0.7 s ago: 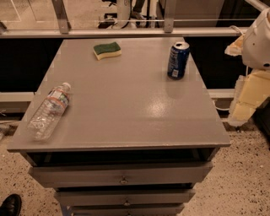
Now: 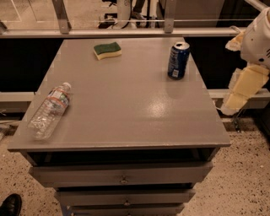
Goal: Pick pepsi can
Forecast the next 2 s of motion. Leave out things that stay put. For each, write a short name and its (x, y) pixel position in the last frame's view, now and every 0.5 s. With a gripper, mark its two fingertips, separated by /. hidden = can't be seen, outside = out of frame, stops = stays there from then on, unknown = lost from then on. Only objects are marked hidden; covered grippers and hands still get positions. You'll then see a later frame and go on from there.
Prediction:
robot gripper: (225, 112)/(227, 46) (207, 94)/(217, 41) (190, 84)/(205, 41) (173, 74)/(190, 42) (161, 64)/(174, 43)

